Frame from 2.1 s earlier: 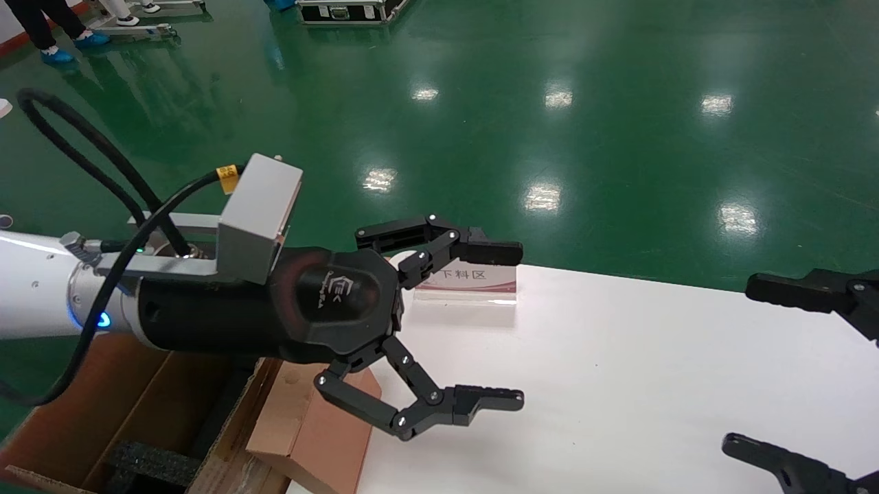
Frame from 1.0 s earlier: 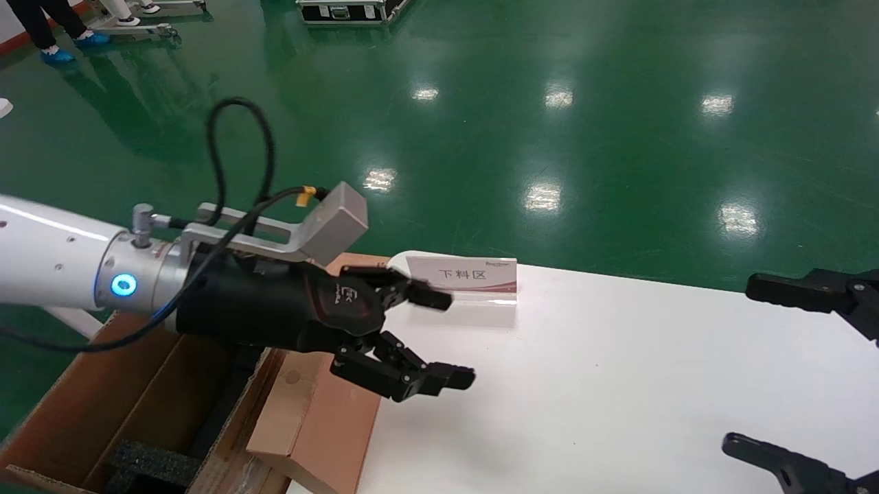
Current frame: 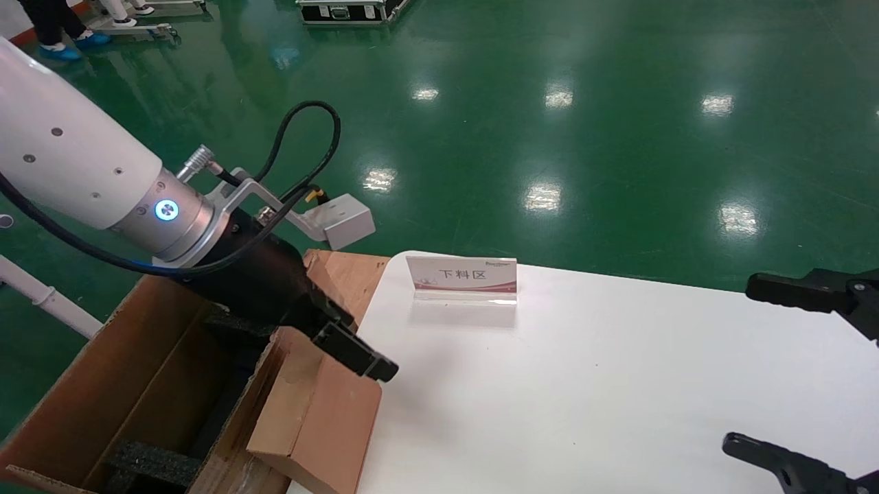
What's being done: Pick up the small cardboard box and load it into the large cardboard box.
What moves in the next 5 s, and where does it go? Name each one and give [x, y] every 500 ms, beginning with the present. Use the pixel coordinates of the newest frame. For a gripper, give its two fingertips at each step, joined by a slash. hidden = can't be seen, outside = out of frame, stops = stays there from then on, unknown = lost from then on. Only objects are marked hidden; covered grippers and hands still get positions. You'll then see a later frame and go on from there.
small cardboard box: [317, 409] [317, 409] [317, 409] [317, 409] [316, 409] [315, 409] [308, 410] [314, 333] [273, 246] [148, 220] [110, 321]
robot's left gripper: [399, 369]/[371, 321] [361, 394]/[328, 347] [322, 426]/[287, 378] [320, 428]/[283, 384] [330, 414]/[294, 373] [330, 413]/[296, 373] [328, 410]/[301, 379] [329, 375]/[316, 361] [298, 184]/[290, 176] [181, 193]/[174, 185] [129, 288]/[123, 281]

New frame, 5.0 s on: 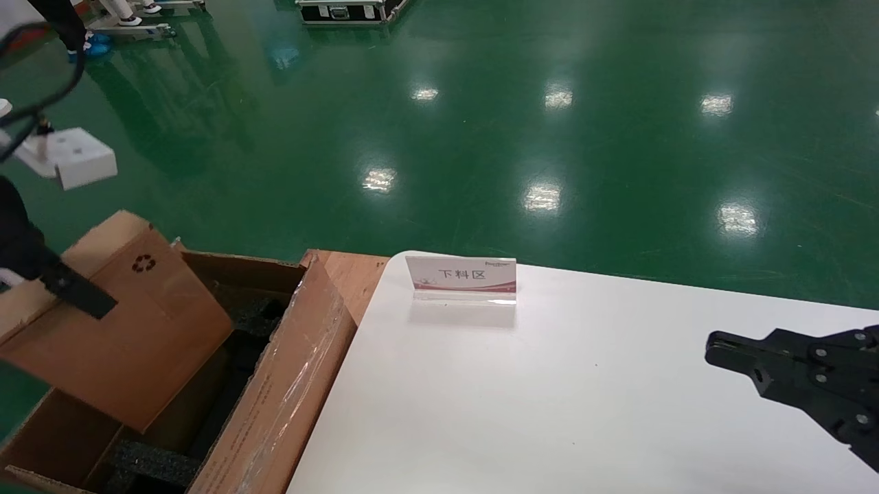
small cardboard box: [110, 321] [102, 336] [93, 350] [93, 351] [110, 343] [111, 362] [112, 373] [126, 384] [160, 395] [194, 405] [200, 408]
robot's left gripper: [129, 288]/[123, 281] [118, 321]/[112, 315] [121, 330]/[114, 326] [118, 332]/[111, 327] [125, 324]/[118, 319] [123, 343]/[116, 338] [117, 362]/[111, 358] [120, 364]/[110, 359] [125, 369]/[100, 353] [190, 316]/[156, 288] [286, 252]/[252, 212]

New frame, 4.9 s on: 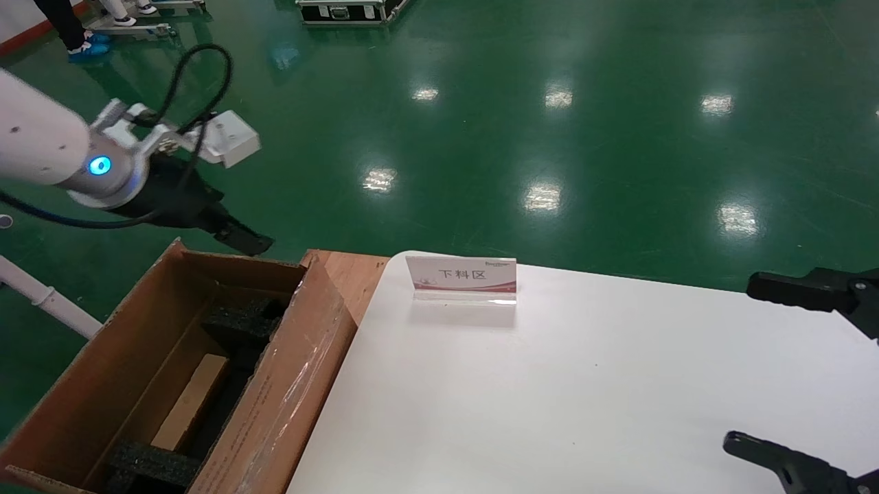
robot's left gripper: [269, 253]/[235, 215] [359, 288]/[334, 244] [453, 357]/[437, 299] [530, 411]/[521, 328] [547, 422]/[548, 301] [524, 413]/[529, 275] stops

